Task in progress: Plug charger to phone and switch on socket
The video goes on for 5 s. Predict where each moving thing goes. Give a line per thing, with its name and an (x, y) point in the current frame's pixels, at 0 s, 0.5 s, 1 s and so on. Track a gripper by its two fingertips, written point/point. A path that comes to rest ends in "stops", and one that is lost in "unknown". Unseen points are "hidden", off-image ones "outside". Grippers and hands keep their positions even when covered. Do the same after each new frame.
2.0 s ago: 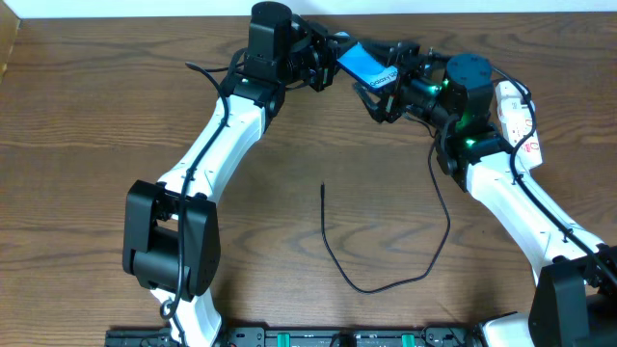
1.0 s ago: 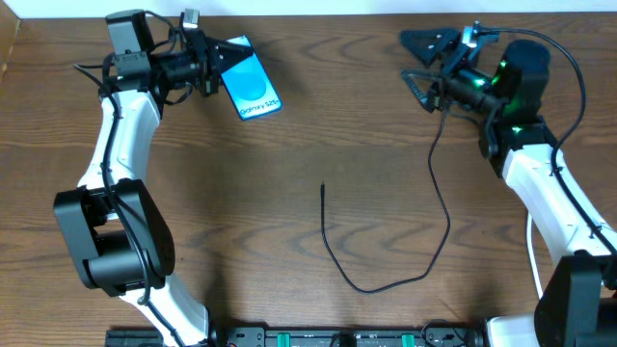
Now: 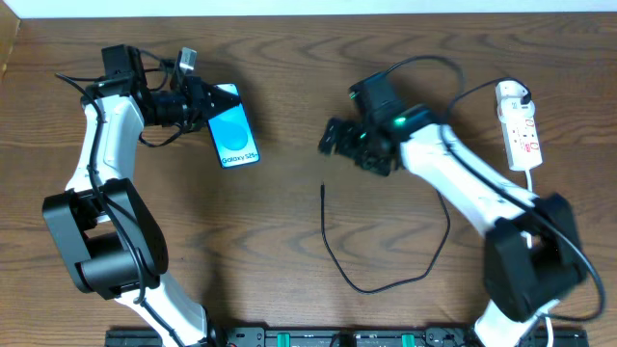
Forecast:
blue-screen smartphone: (231, 126) (231, 129) (231, 130) (231, 131) (231, 131) (231, 131) (231, 131) (231, 131) (231, 131) (232, 124) (235, 91)
black charging cable: (419, 196) (419, 196) (419, 196) (419, 196) (419, 196) (419, 196) (419, 196) (419, 196) (417, 193) (410, 184) (404, 169)
robot's left gripper: (237, 102)/(237, 101) (237, 104)/(238, 104) (237, 106)/(238, 105) (238, 106)/(238, 106) (238, 106)/(238, 106) (238, 106)/(238, 106) (238, 106)/(238, 106) (238, 106)/(238, 106) (238, 106)/(238, 106) (238, 99)/(238, 98) (236, 62)/(236, 62)
robot's right gripper: (319, 150)/(358, 166) (312, 185)/(352, 194) (313, 190)/(350, 197) (314, 196)/(339, 199) (320, 199)/(332, 200) (323, 199)/(330, 200) (324, 199)/(330, 200) (322, 194)/(332, 195) (326, 196)/(326, 196) (287, 155)/(287, 155) (301, 106)/(301, 106)

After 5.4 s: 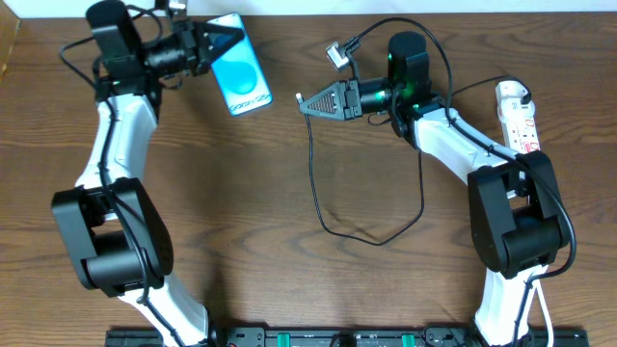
blue-screen smartphone: (237, 65) (246, 53) (255, 40) (261, 37) (265, 38) (269, 40) (271, 42) (273, 44) (275, 47) (277, 49) (279, 50)
robot's left gripper: (245, 30)/(245, 29) (260, 9)/(260, 8) outside outside outside (268, 0)/outside (273, 3)/(273, 3) (273, 3)/(273, 3) (277, 6)/(277, 5) stops
robot's right gripper: (301, 107)/(301, 107) (300, 96)/(300, 96) (300, 98)/(300, 98) (297, 101)/(297, 101) (292, 105)/(292, 105) (292, 104)/(292, 104) (295, 102)/(295, 102) (296, 101)/(296, 101) (296, 103)/(296, 103) (296, 104)/(296, 104) (295, 97)/(295, 97)

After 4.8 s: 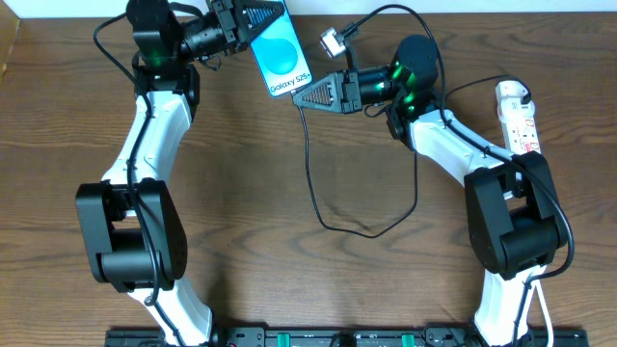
blue-screen smartphone: (279, 49) (280, 50) (274, 53) (268, 56) (270, 65) (306, 104) (341, 142) (341, 147) (341, 152) stops
black charging cable: (397, 153) (397, 154) (394, 156) (392, 157) (392, 162) (407, 179) (421, 197) (423, 199) stops
robot's left gripper: (282, 7)/(282, 7) (284, 9)/(285, 9) (269, 13)/(270, 12) (261, 14)/(261, 13) (278, 41)/(278, 41) (320, 102)/(321, 101) (348, 122)/(349, 122) (347, 135)/(348, 135) (345, 137)/(353, 132) (343, 139)/(359, 128) (330, 142)/(349, 131)
robot's right gripper: (295, 99)/(295, 99) (294, 91)/(294, 90) (303, 83)/(302, 80) (335, 80)/(350, 102) (386, 92)/(414, 115) (408, 61)/(443, 81) stops

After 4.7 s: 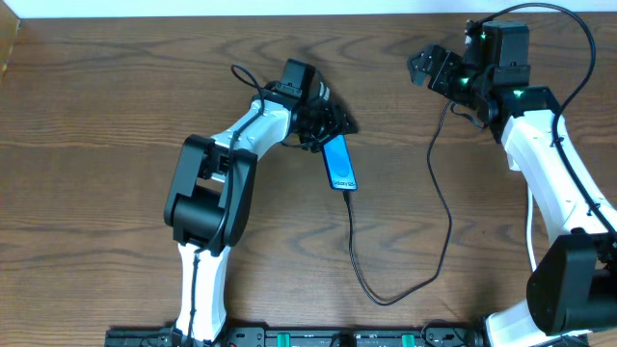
robot's left gripper: (337, 142)/(355, 131) (327, 143)/(347, 131) (324, 143)/(344, 132) (316, 144)/(337, 134) (247, 144)/(273, 139) (211, 129)/(262, 117) stops
robot's right gripper: (410, 61)/(446, 80) (410, 61)/(446, 80) (410, 62)/(446, 81) (410, 64)/(446, 83) (410, 64)/(446, 82) (409, 70)/(446, 88) (410, 78)/(449, 92) (484, 48)/(532, 58) (568, 52)/outside (514, 94)/(551, 102) (495, 105)/(528, 113)

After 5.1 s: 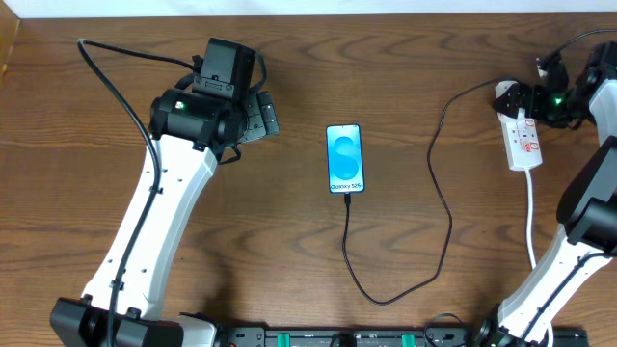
robot's right gripper: (495, 105)/(528, 114) (498, 109)/(535, 119) (498, 111)/(534, 121) (496, 110)/(532, 120) (495, 109)/(530, 120) (495, 107)/(529, 118) (495, 108)/(527, 120) (495, 109)/(526, 121) (495, 110)/(527, 122) (509, 105)/(541, 123) (567, 66)/outside

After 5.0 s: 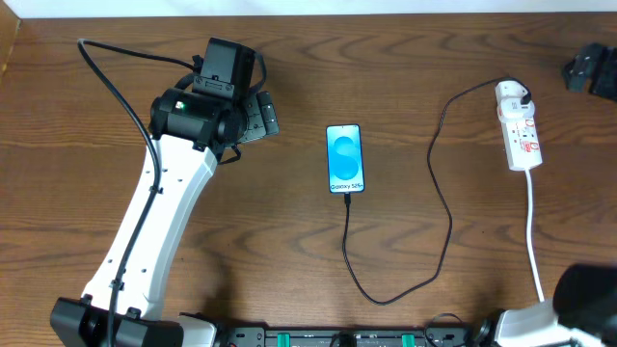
robot's left gripper: (211, 129)/(262, 117) (211, 129)/(262, 117) (211, 129)/(262, 117) (212, 135)/(263, 123) (208, 177)/(259, 166) (183, 196)/(231, 182) (154, 207)/(196, 188) (147, 192)/(190, 178) (185, 181)/(238, 188) (199, 193)/(248, 201) (198, 193)/(248, 200)
robot's right gripper: (567, 66)/outside (583, 57)/outside stops

